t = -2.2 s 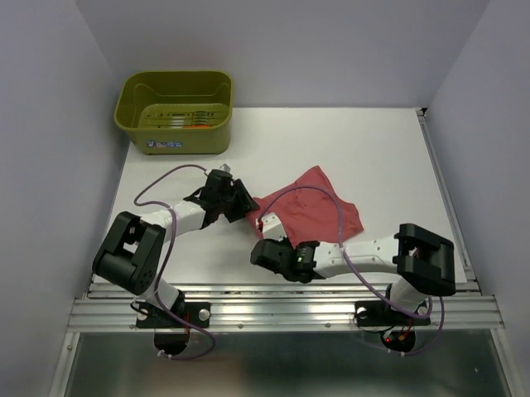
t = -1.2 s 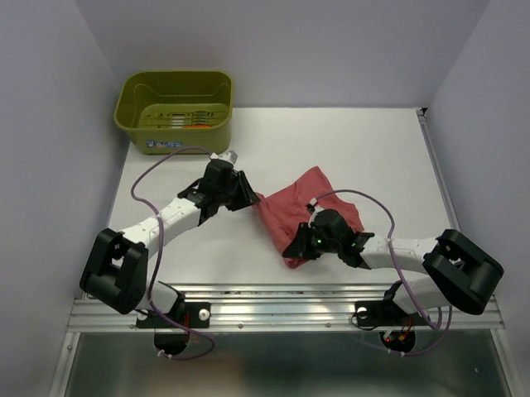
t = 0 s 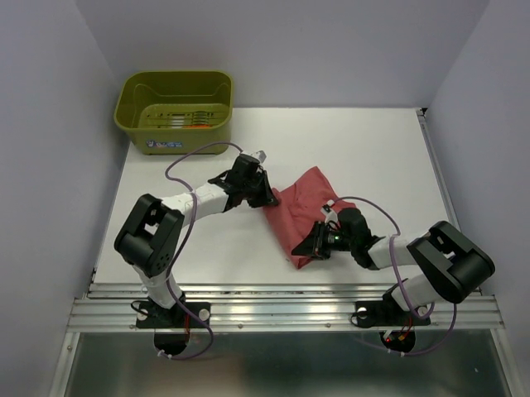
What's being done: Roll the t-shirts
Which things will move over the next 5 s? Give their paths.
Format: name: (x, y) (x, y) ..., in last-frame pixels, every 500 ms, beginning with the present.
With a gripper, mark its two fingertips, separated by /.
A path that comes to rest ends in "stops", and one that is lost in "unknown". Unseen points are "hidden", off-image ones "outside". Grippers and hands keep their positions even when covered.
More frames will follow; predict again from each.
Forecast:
robot's right gripper: (291, 254)/(292, 255) (294, 249)/(305, 254) (316, 245)/(332, 249) (307, 236)/(326, 237) (296, 246)/(315, 246) (295, 252)/(308, 253) (298, 254)/(299, 255) (301, 261)/(302, 262) (306, 247)/(322, 250) (302, 230)/(302, 230) (292, 229)/(292, 229)

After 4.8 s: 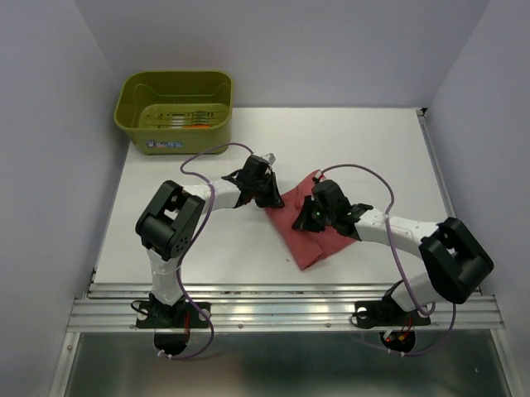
robot's left gripper: (283, 204)/(283, 204) (286, 200)/(286, 200) (290, 214)/(290, 214) (290, 214)/(290, 214) (291, 209)/(291, 209) (279, 184)/(279, 184) (253, 189)/(254, 189) (245, 205)/(265, 200) (254, 219)/(275, 214) (265, 218)/(281, 212) (276, 214)/(276, 214)
robot's right gripper: (292, 226)/(292, 226) (292, 229)/(292, 229) (298, 228)/(298, 228) (310, 247)/(310, 247) (313, 244)/(313, 244) (298, 249)/(308, 246) (292, 262)/(308, 253) (298, 256)/(298, 256) (293, 257)/(293, 257) (294, 257)/(294, 257) (287, 260)/(308, 251)

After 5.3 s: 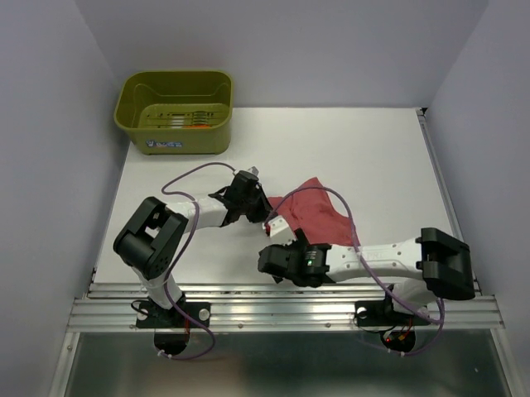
red t-shirt: (311, 222) (311, 222) (308, 222) (296, 225) (289, 226) (290, 225) (292, 226) stops
robot's left gripper: (276, 216)/(276, 216) (275, 216)/(276, 216) (267, 214)/(275, 211) (243, 209)/(263, 202) (234, 207)/(255, 199) (241, 207)/(260, 200) (262, 206)/(269, 204) (277, 201)/(277, 201) (283, 199)/(283, 199) stops
robot's right gripper: (278, 264)/(300, 251) (292, 263)/(303, 256) (297, 259)/(298, 258) (278, 261)/(280, 261) (276, 256)/(278, 255) (283, 254)/(284, 254) (289, 255)/(290, 256) (290, 256)/(290, 256) (292, 255)/(295, 257) (305, 243)/(318, 246) (312, 242)/(313, 242)

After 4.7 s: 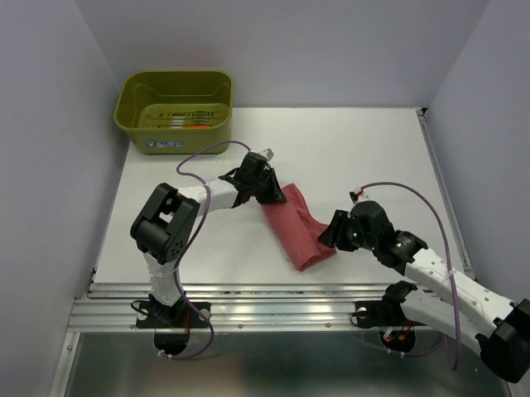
red t-shirt: (296, 227) (295, 227) (295, 228) (296, 228) (296, 229) (295, 226) (294, 224) (291, 223) (283, 225) (274, 228) (280, 229)
robot's left gripper: (286, 200)/(286, 200) (287, 199)/(287, 199) (287, 200)/(287, 200) (283, 191)/(283, 191) (281, 206)/(281, 206) (268, 183)/(269, 183) (256, 190)/(257, 190) (247, 198)/(261, 195) (237, 192)/(254, 187) (239, 199)/(253, 195) (255, 203)/(264, 201)
robot's right gripper: (316, 239)/(325, 241) (305, 253)/(305, 253) (311, 252)/(311, 252) (304, 240)/(304, 240) (309, 251)/(309, 251) (298, 247)/(304, 245) (290, 263)/(304, 254) (297, 257)/(300, 255) (278, 261)/(281, 259) (275, 257)/(278, 257) (284, 257)/(286, 257)

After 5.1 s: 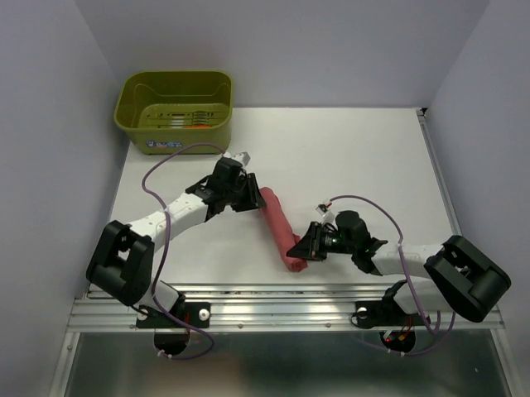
red t-shirt: (282, 229) (285, 228) (290, 226) (292, 226) (292, 226) (291, 226) (287, 224) stops
robot's left gripper: (258, 206)/(266, 204) (269, 203)/(276, 202) (277, 200)/(283, 199) (281, 200)/(287, 199) (281, 199)/(287, 199) (279, 199)/(285, 198) (264, 204)/(270, 203) (250, 220)/(256, 218) (263, 208)/(269, 207) (271, 219)/(275, 218) (272, 210)/(277, 209)
robot's right gripper: (286, 255)/(288, 256) (293, 251)/(294, 252) (300, 248)/(303, 250) (313, 223)/(326, 226) (300, 247)/(302, 247) (304, 256)/(304, 256) (315, 244)/(315, 245) (324, 223)/(325, 223) (308, 215)/(310, 216) (311, 231)/(312, 232) (307, 217)/(308, 218)

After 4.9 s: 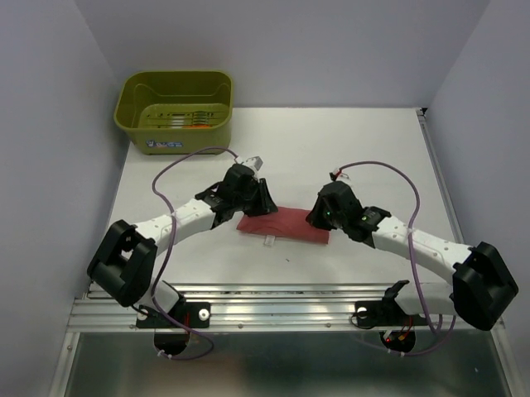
olive green plastic bin: (175, 112) (175, 112) (175, 112) (175, 112) (175, 112) (177, 113) (219, 130) (244, 139) stops
robot's left gripper: (272, 210)/(277, 209) (282, 221)/(285, 221) (279, 195)/(285, 194) (235, 122)/(256, 119) (218, 107)/(243, 105) (231, 122)/(251, 121) (276, 141)/(295, 141) (303, 147)/(323, 148) (265, 128)/(288, 128) (199, 161)/(221, 154) (219, 220)/(236, 208)
robot's right gripper: (307, 217)/(308, 218) (292, 223)/(292, 223) (307, 209)/(311, 210) (313, 202)/(336, 207) (309, 205)/(334, 210) (311, 205)/(336, 211) (317, 204)/(342, 210) (325, 206)/(350, 213) (319, 226)/(343, 233) (318, 226)/(341, 234) (317, 231)/(334, 244)

